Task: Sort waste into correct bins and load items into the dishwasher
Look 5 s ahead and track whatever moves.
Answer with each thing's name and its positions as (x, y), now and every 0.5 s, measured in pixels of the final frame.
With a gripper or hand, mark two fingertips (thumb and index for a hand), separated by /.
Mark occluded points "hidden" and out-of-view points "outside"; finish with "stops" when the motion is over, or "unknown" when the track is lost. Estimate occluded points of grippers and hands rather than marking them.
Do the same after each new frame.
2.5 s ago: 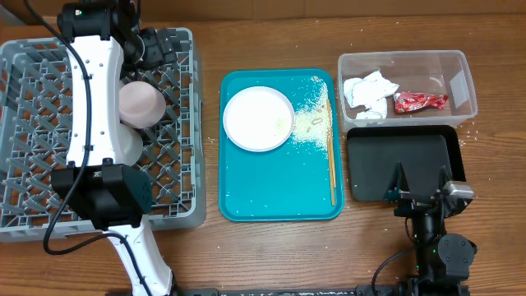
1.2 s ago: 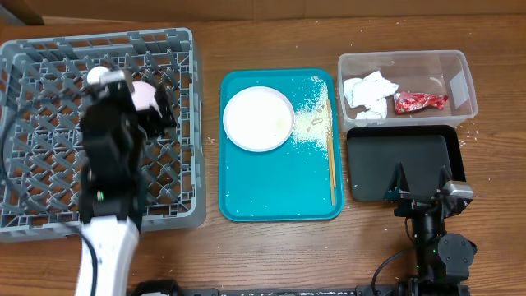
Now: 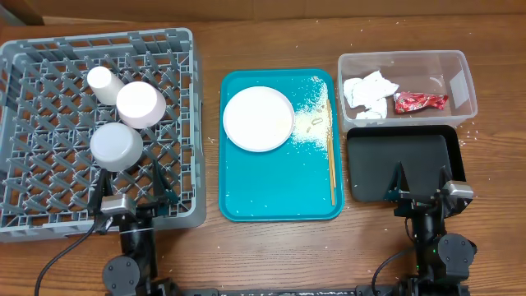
robot's left gripper: (106, 170)/(153, 160) (142, 174)/(183, 171) stops

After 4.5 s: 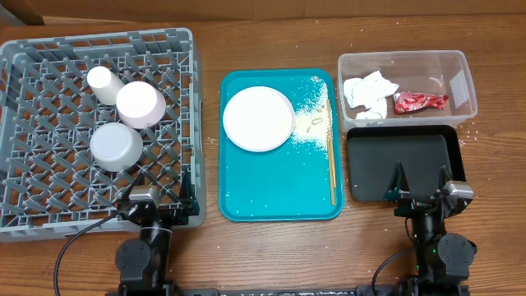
wooden chopstick: (330, 158) (330, 158) (330, 158) (330, 158) (330, 158) (326, 158) (323, 157) (322, 156) (320, 151) (312, 146) (297, 156)
wooden chopstick: (331, 143) (331, 143) (331, 143) (331, 143) (331, 143) (329, 146) (326, 146) (325, 146) (323, 145) (312, 137) (297, 123)
hand on the right: outside outside outside outside (321, 167)/(331, 159) (325, 165)/(335, 155) (324, 165)/(336, 156) (321, 164)/(334, 156) (317, 157)/(331, 152) (302, 159)/(310, 151) (292, 149)/(292, 137)

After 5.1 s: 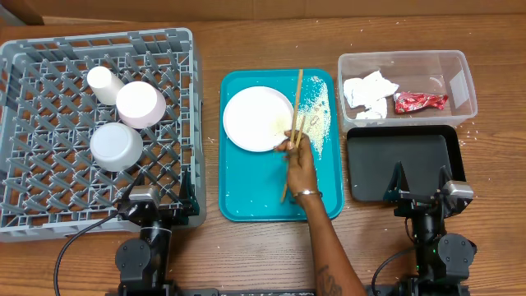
white plate: (259, 118) (259, 118) (259, 118) (259, 118) (259, 118) (259, 118) (256, 118) (257, 117) (254, 157) (251, 201) (249, 236)
wooden chopstick: (293, 159) (291, 164) (347, 155) (372, 179) (381, 185) stops
wooden chopstick: (294, 120) (287, 153) (350, 149) (375, 177) (377, 181) stops
hand on the right: (291, 146)/(288, 133) (290, 156)/(284, 155) (322, 164)/(324, 157) (352, 169)/(342, 161) (311, 171)/(302, 167) (266, 155)/(272, 132) (262, 153)/(267, 142) (277, 136)/(294, 121) (276, 158)/(287, 145) (273, 183)/(279, 173) (271, 203)/(274, 195)

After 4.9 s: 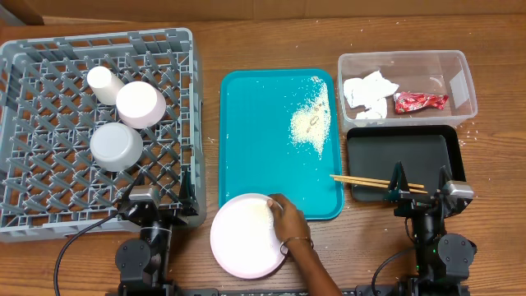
teal tray: (280, 145) (280, 137) (280, 130) (280, 124) (279, 117) (279, 108) (276, 108) (270, 101) (284, 89) (307, 98) (342, 128)
pile of rice and food scraps: (312, 122) (311, 113) (311, 104) (310, 97) (308, 90) (304, 80) (302, 81) (296, 76) (313, 58) (339, 58) (374, 85)
hand on the right: (270, 202)/(273, 195) (274, 204)/(277, 197) (277, 206)/(281, 200) (284, 193)/(292, 191) (291, 179)/(304, 183) (298, 164)/(309, 169) (299, 164)/(306, 169) (288, 145)/(289, 158) (306, 140)/(305, 158) (336, 158)/(330, 181) (370, 195)/(361, 219)

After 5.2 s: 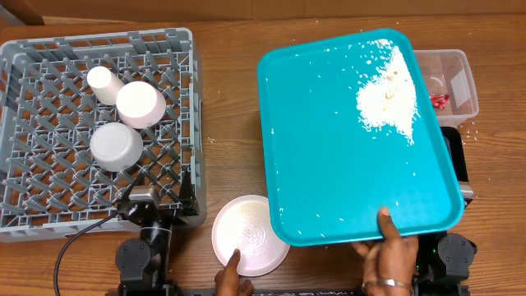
white plate: (251, 235) (251, 208) (251, 181) (251, 155) (251, 155) (251, 155) (251, 155) (251, 155) (251, 155) (251, 155) (246, 195)
teal tray: (356, 140) (349, 152) (342, 165) (334, 178) (332, 184) (331, 184) (323, 170) (296, 145) (272, 138) (341, 135) (357, 121)
pile of rice and food scraps: (389, 96) (372, 105) (356, 113) (339, 122) (291, 129) (262, 143) (253, 150) (249, 153) (248, 153) (248, 153) (244, 192)
hand on the left: (248, 282)/(238, 252) (236, 254)/(230, 228) (223, 226)/(222, 204) (210, 197)/(215, 181) (249, 188)/(246, 176) (261, 203)/(256, 189) (271, 204)/(267, 191) (269, 194)/(272, 186) (263, 207)/(260, 187) (255, 217)/(248, 183) (254, 239)/(239, 226)
hand on the right: (384, 210)/(374, 234) (380, 216)/(373, 240) (377, 221)/(371, 245) (373, 226)/(370, 251) (368, 232)/(366, 258) (365, 229)/(371, 247) (358, 211)/(380, 213) (340, 207)/(352, 183) (332, 210)/(332, 175) (396, 188)/(403, 192) (404, 174)/(395, 197)

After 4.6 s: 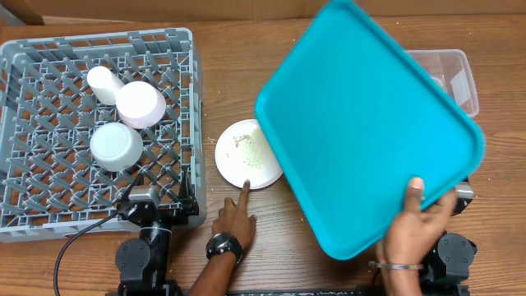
white plate: (251, 155) (245, 206) (241, 233) (240, 234) (240, 236) (239, 238) (239, 238) (242, 227) (248, 184) (249, 131) (243, 131)
teal tray: (366, 132) (354, 118) (272, 104) (270, 109) (268, 114) (266, 119) stops
wooden chopstick: hidden hidden (380, 181) (384, 181) (388, 181) (393, 182) stops
pile of rice and food scraps: (248, 153) (243, 202) (239, 230) (239, 232) (238, 234) (238, 235) (238, 235) (240, 224) (247, 180) (250, 128) (245, 127)
hand on the left: (253, 217)/(247, 182) (255, 245)/(237, 238) (253, 276)/(231, 265) (253, 277)/(230, 267) (252, 277)/(229, 269) (251, 277)/(228, 271) (251, 276)/(228, 270) (253, 273)/(229, 259) (250, 273)/(230, 259) (242, 280)/(232, 294) outside
hand on the right: (417, 181)/(427, 197) (401, 172)/(386, 197) (301, 148)/(294, 164) (293, 160)/(287, 174) (285, 172)/(280, 184) (278, 184)/(273, 193) (277, 206)/(277, 204) (280, 219)/(284, 205) (283, 186)/(289, 177) (272, 161)/(281, 154) (251, 209)/(256, 190)

